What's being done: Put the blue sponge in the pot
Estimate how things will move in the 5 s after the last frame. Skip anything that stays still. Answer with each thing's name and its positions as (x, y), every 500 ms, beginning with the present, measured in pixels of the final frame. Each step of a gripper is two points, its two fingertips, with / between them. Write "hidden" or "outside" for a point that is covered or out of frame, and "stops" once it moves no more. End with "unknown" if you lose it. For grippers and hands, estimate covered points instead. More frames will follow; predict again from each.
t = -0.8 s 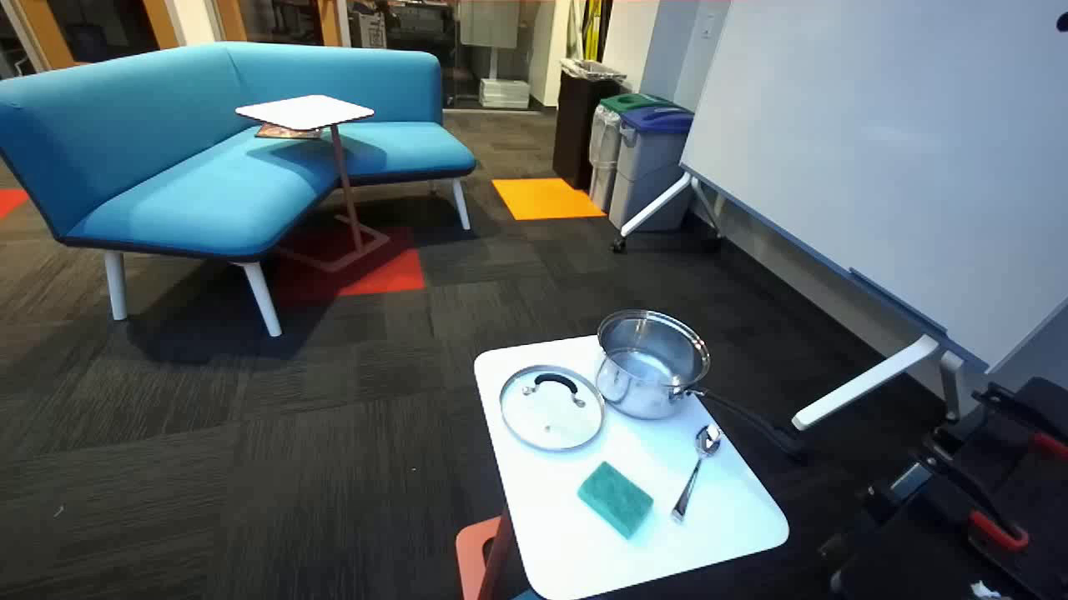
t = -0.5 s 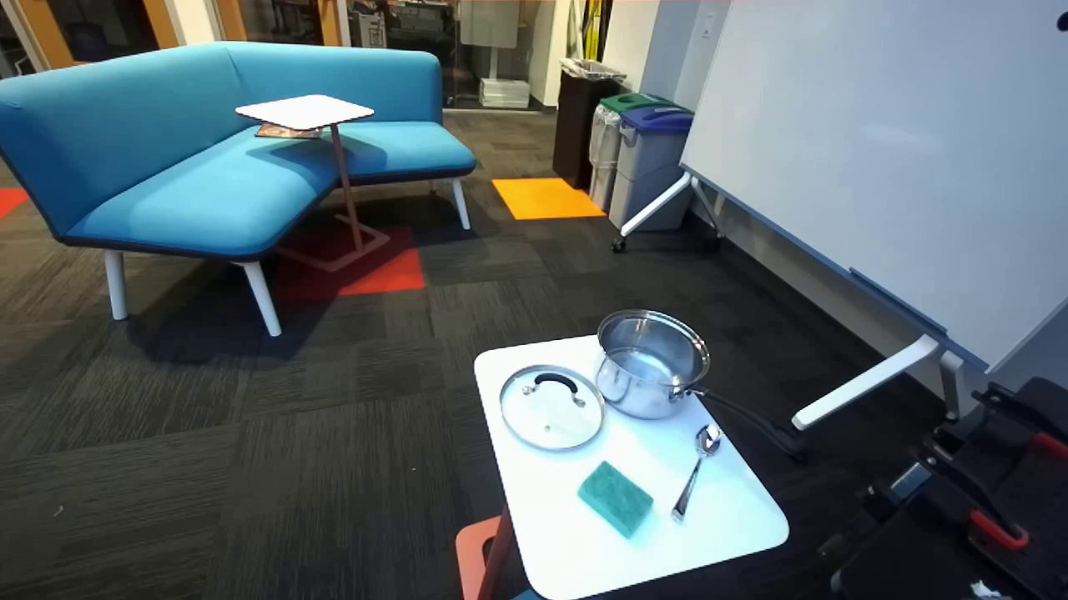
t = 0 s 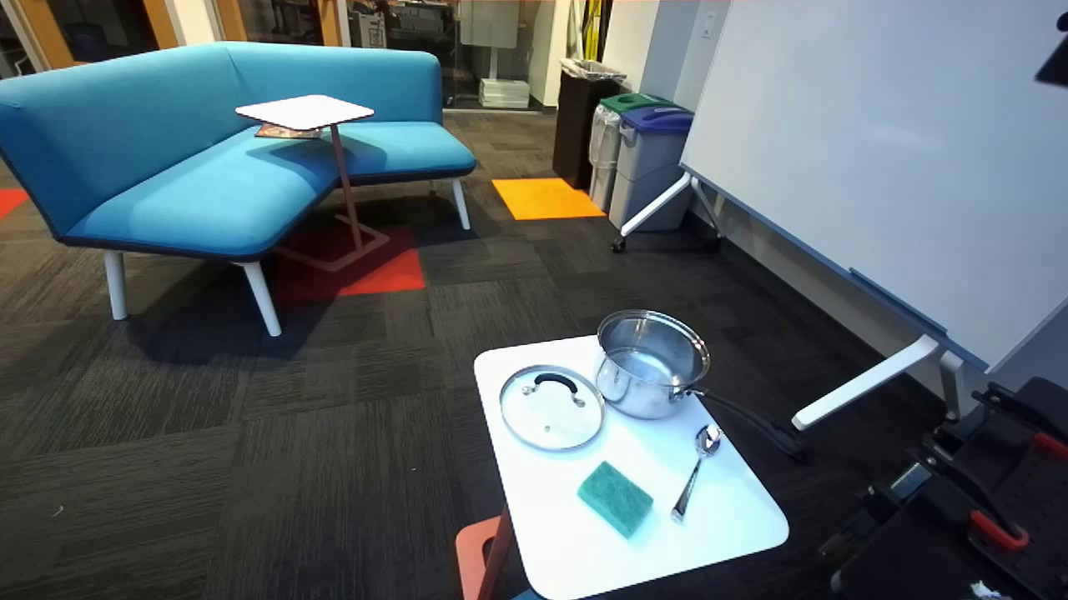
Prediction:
blue-green sponge: (616, 500) (616, 500) (616, 500) (616, 500) (616, 500) (616, 500) (616, 500) (617, 501) (616, 499) (611, 445) (611, 362)
gripper: outside/(1051, 84) (838, 245)/(792, 266) (793, 275)/(746, 301) (729, 314)/(682, 337) (679, 405)/(632, 433) (637, 443)/(588, 470) (632, 459)/(581, 483) (618, 474)/(587, 488) (603, 480)/(595, 483) (590, 445)/(584, 447) (607, 313)/(601, 313)

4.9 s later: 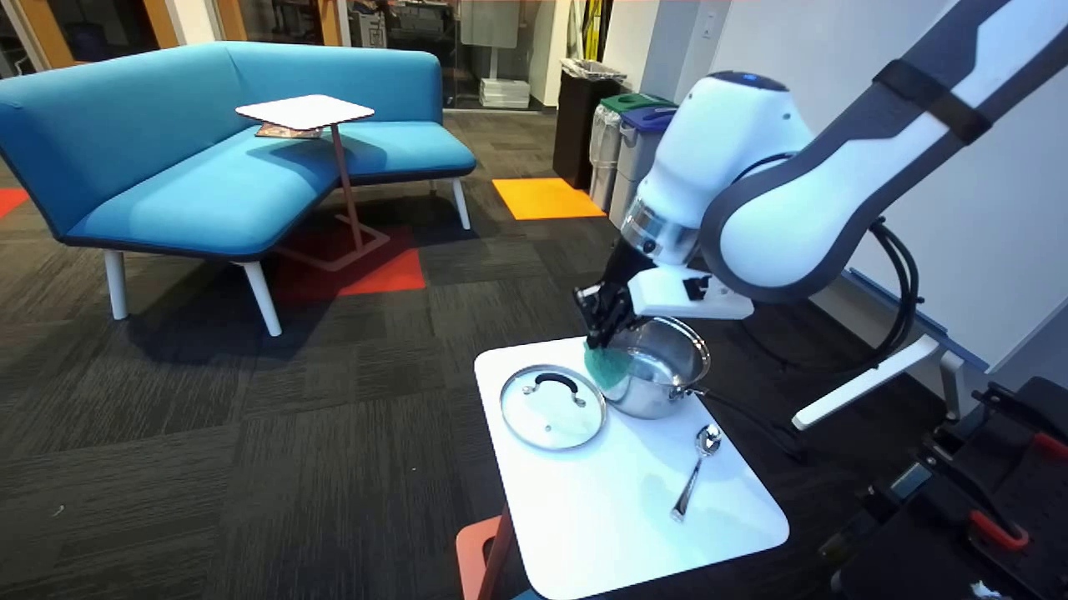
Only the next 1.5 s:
blue-green sponge: (606, 363) (625, 356) (645, 350) (657, 345)
gripper: (597, 344)/(592, 344) (638, 279)/(633, 278) (654, 314)/(648, 313) (667, 332)/(639, 325)

